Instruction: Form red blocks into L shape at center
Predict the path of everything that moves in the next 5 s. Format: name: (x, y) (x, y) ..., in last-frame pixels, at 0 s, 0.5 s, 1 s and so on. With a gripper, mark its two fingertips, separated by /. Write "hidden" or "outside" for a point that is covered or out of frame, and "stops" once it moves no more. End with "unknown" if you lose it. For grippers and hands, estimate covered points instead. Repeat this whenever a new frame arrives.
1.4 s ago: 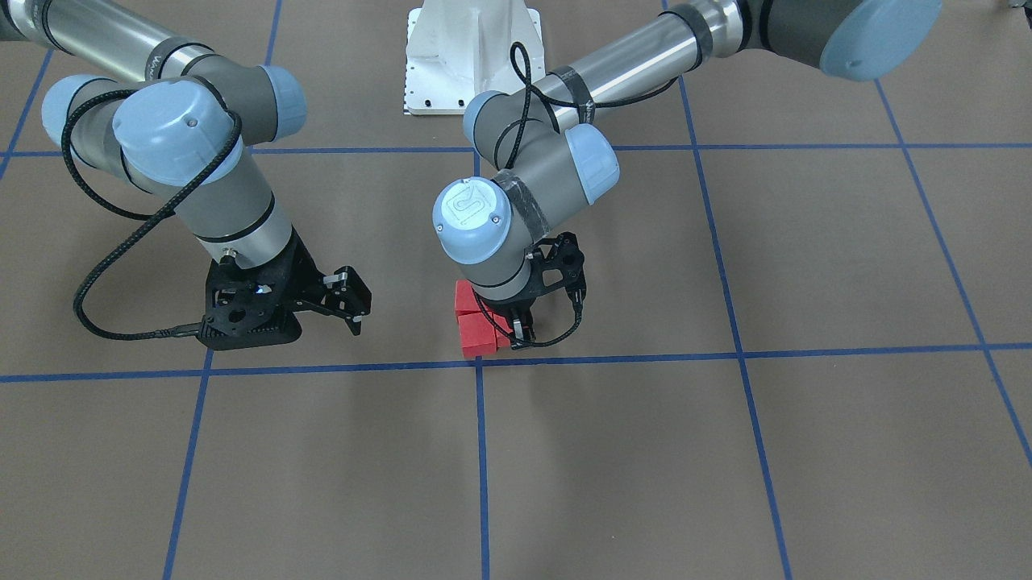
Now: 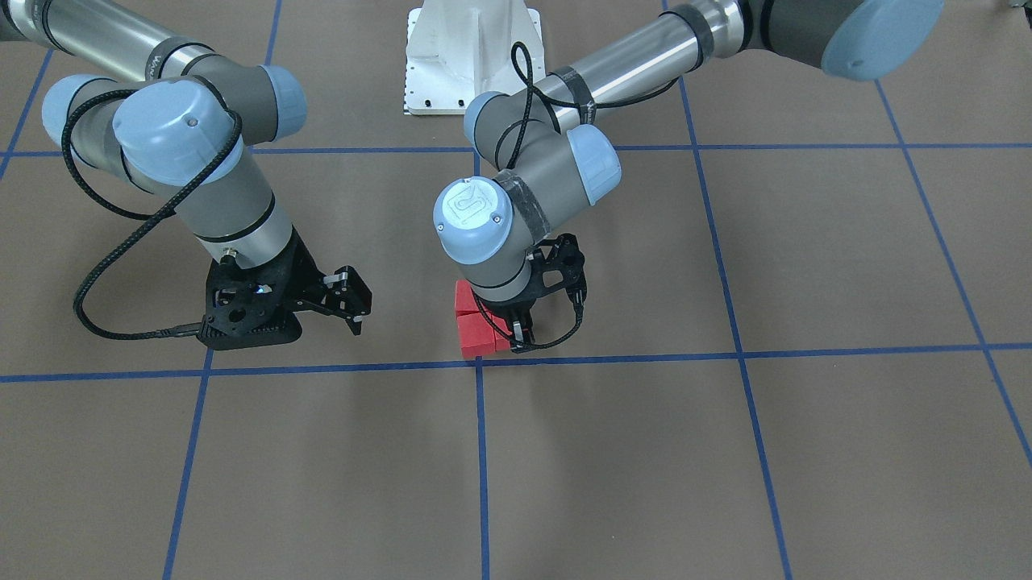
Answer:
robot's left gripper: (524, 310)/(529, 341) (525, 311)/(530, 341) (524, 310)/(529, 342) (523, 309)/(528, 342) (523, 306)/(528, 343) (539, 273)/(541, 330) (632, 270)/(608, 327) (756, 315)/(706, 347) (934, 299)/(871, 306) outside outside
robot's right gripper: (355, 328)/(285, 336) (355, 328)/(285, 336) (354, 329)/(284, 336) (352, 329)/(283, 336) (353, 327)/(284, 335) (341, 329)/(270, 336) (242, 360)/(161, 368) (33, 379)/outside outside outside outside

